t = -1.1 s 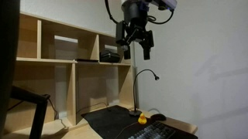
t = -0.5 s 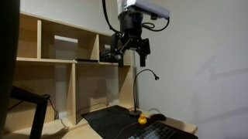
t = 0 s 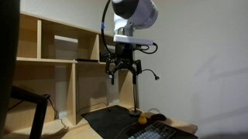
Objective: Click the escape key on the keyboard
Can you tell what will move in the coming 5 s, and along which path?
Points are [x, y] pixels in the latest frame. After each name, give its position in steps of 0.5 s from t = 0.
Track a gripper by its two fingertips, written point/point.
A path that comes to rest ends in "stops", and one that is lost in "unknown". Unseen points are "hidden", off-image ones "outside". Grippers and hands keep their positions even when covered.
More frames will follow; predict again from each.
robot gripper: [113, 85]/[134, 84] [110, 100]/[133, 99] [102, 115]/[125, 116] [100, 124]/[124, 127] [99, 129]/[121, 133] [99, 132]/[119, 136] [100, 133]/[119, 137] [100, 135]/[118, 137] [101, 136]/[117, 137] [100, 137]/[117, 137] [100, 137]/[116, 137]

